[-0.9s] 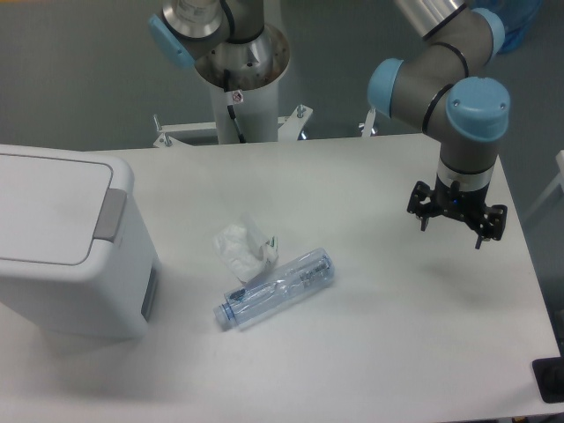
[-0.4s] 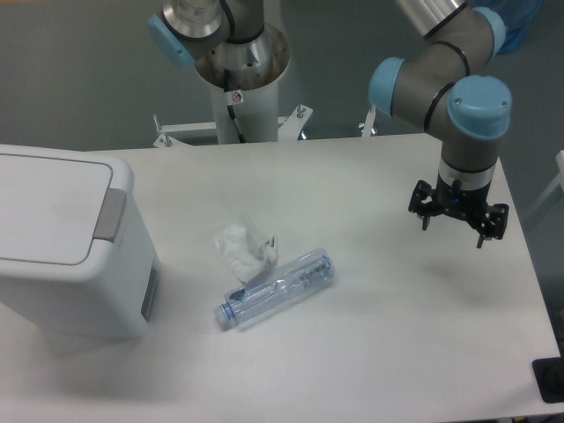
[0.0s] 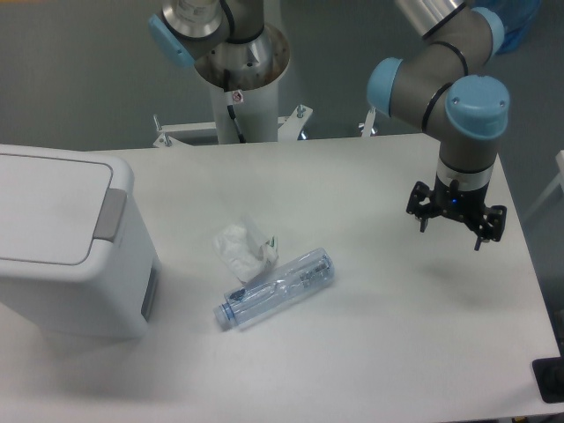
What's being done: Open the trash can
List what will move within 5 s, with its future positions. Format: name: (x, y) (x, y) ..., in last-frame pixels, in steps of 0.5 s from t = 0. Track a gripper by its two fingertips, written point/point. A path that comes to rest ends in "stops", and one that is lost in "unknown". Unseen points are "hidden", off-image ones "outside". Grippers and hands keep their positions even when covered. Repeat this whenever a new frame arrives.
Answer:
gripper: (478, 245)/(427, 228) (431, 249)/(381, 235) (386, 257)/(333, 246) (316, 249)/(256, 236) (228, 236)/(164, 214) (189, 235)/(126, 211) (180, 238)/(118, 213) (178, 241)/(116, 217) (176, 243)/(114, 220) stops

